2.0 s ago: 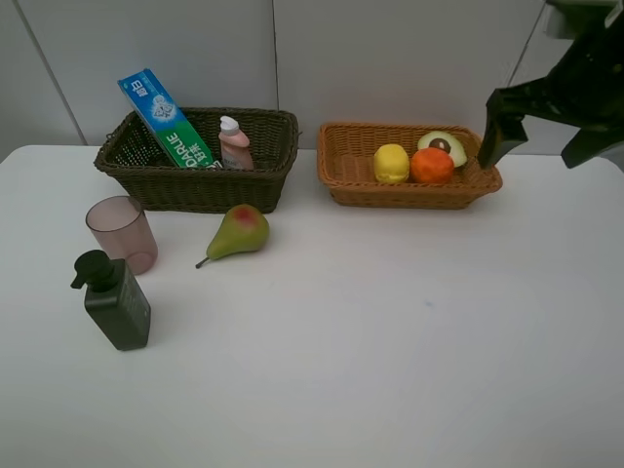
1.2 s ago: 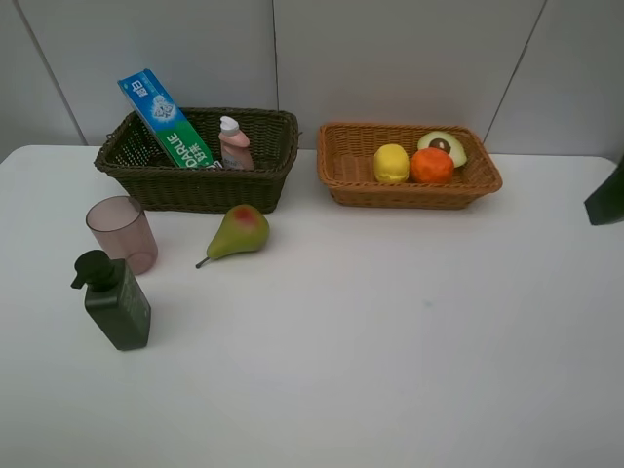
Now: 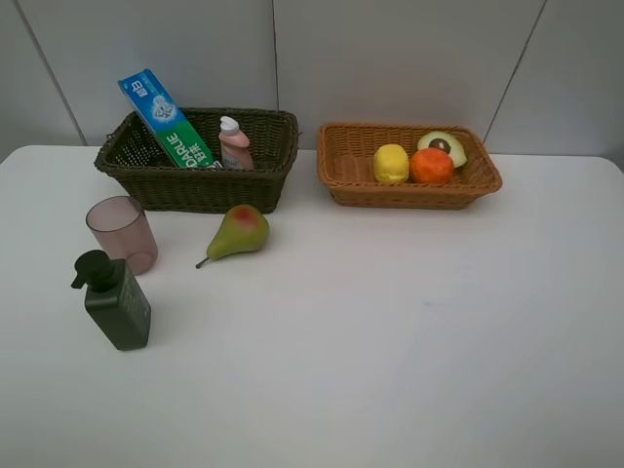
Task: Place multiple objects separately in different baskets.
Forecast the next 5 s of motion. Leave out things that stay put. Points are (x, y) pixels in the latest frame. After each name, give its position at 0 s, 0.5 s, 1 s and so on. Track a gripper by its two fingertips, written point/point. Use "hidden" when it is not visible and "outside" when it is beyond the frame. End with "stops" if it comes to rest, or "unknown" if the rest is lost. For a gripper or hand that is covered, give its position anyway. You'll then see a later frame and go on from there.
left gripper: outside outside outside outside outside outside outside outside (0, 139)/(1, 156) (0, 159)/(47, 173) (18, 185)/(88, 197)

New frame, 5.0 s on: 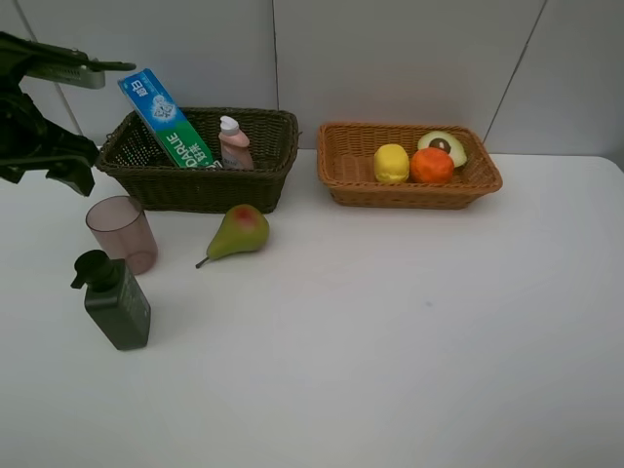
translucent pink cup: (123, 235) (123, 235) (123, 235) (123, 235) (124, 232) (121, 228) (106, 220) (90, 189) (86, 115) (103, 111) (129, 134)
left gripper: (16, 182)/(87, 195) (44, 211)/(106, 222) (63, 226)/(124, 234) (76, 232)/(124, 237) (91, 229)/(116, 231) (97, 224)/(107, 225) (82, 218)/(91, 219) (64, 186)/(74, 188) (59, 111)/(69, 113) (80, 103)/(89, 103) (109, 126)/(117, 126)

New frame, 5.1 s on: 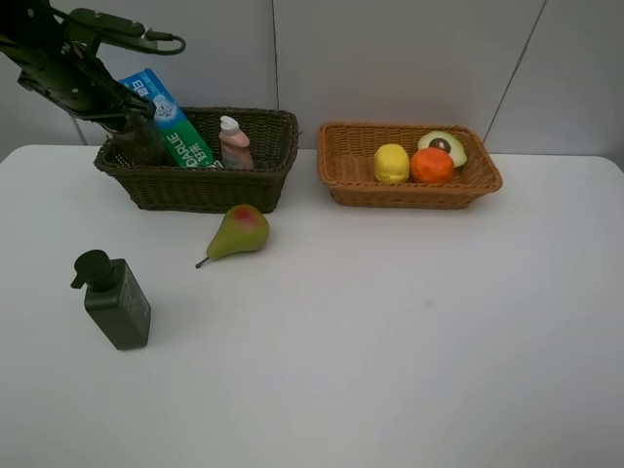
translucent pink cup: (136, 139) (144, 153) (146, 160) (146, 160) (146, 160) (146, 160) (146, 160) (146, 160) (146, 160) (146, 160) hidden
left gripper: (116, 132)/(124, 132) (126, 142)/(134, 142) (132, 149)/(139, 148) (130, 149)/(142, 149) (118, 147)/(152, 150) (105, 136)/(154, 143) (93, 132)/(148, 143) (81, 133)/(142, 149) (68, 135)/(135, 156) (76, 153)/(145, 176) (76, 218)/(149, 238)

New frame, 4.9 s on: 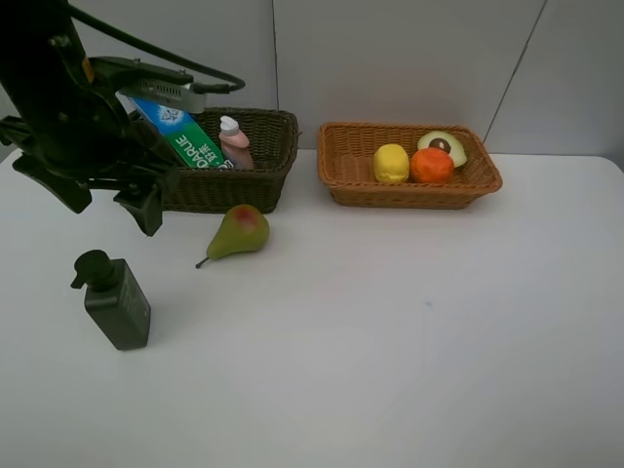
dark green pump bottle: (113, 300) (113, 300) (113, 300) (113, 300) (114, 300) (116, 299) (114, 297) (104, 289) (111, 236) (145, 165) (201, 120)
left gripper: (79, 213)/(150, 235) (60, 250)/(145, 254) (78, 291)/(152, 289) (81, 302)/(155, 300) (86, 300)/(149, 299) (95, 297)/(137, 298) (92, 295)/(135, 296) (81, 283)/(128, 288) (84, 226)/(132, 232) (116, 149)/(162, 155) (174, 109)/(213, 112)

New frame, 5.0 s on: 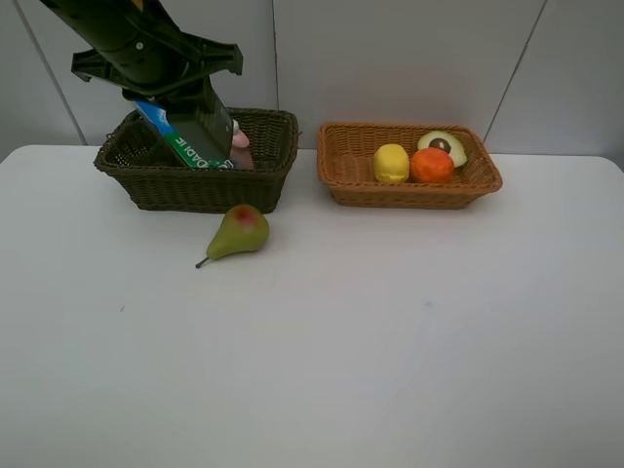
dark green pump bottle: (198, 121) (235, 113) (237, 119) (241, 128) (246, 137) (251, 152) (253, 160) stops
left gripper: (171, 109)/(210, 112) (214, 110)/(248, 109) (218, 118)/(251, 116) (224, 125)/(255, 125) (229, 133)/(259, 133) (223, 137)/(267, 141) (220, 137)/(271, 142) (216, 125)/(268, 131) (202, 129)/(262, 144) (185, 139)/(255, 165) (189, 178)/(249, 203)

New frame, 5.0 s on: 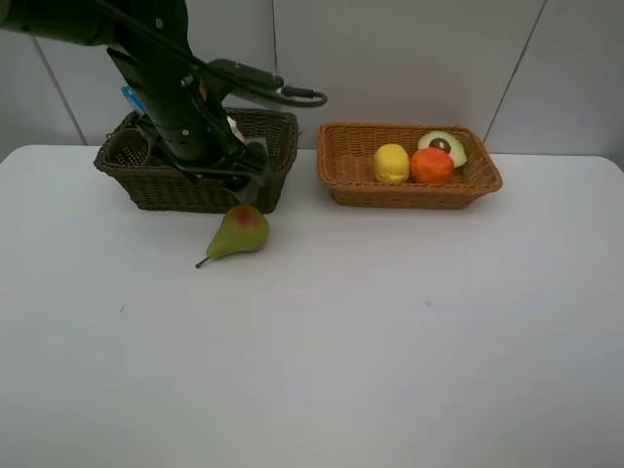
left gripper: (189, 178)/(249, 203) (211, 209)/(260, 234) (220, 222)/(263, 246) (222, 226)/(265, 248) (224, 232)/(264, 254) (226, 234)/(260, 257) (228, 237)/(256, 259) (230, 237)/(256, 259) (232, 235)/(257, 256) (230, 232)/(256, 252) (231, 228)/(257, 249)

